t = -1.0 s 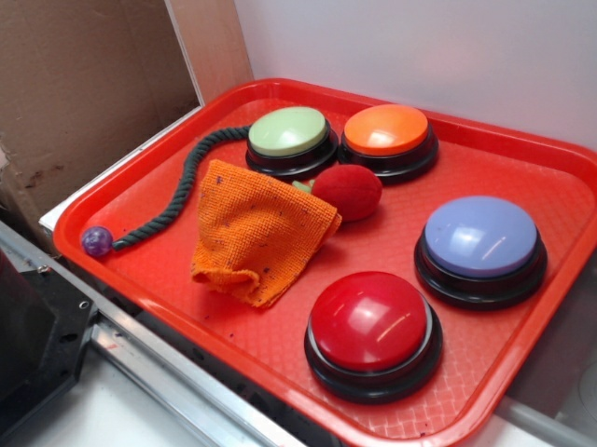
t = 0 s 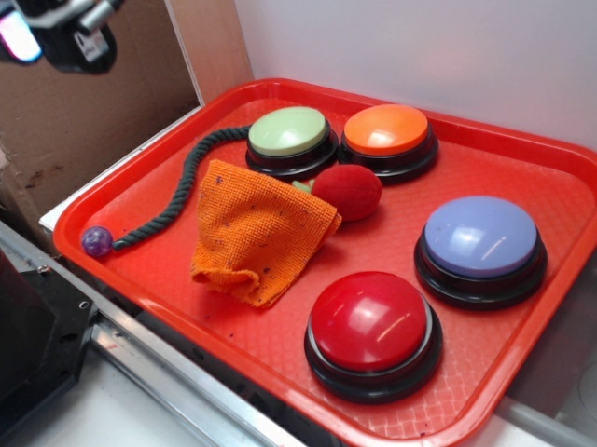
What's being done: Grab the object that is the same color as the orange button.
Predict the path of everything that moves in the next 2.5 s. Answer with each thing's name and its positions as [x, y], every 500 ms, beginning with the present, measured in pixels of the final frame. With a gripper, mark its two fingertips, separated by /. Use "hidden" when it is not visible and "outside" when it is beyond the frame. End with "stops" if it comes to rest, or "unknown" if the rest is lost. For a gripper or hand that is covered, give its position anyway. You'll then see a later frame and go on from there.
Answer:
orange knitted cloth: [258, 233] [258, 233] [258, 233] [266, 243] [258, 228] [230, 182]
robot's right gripper: [46, 50]/[102, 57] [125, 137]/[190, 141] [195, 190]/[262, 191] [238, 240]/[298, 247] [254, 248]/[284, 251] [224, 186]/[243, 188]

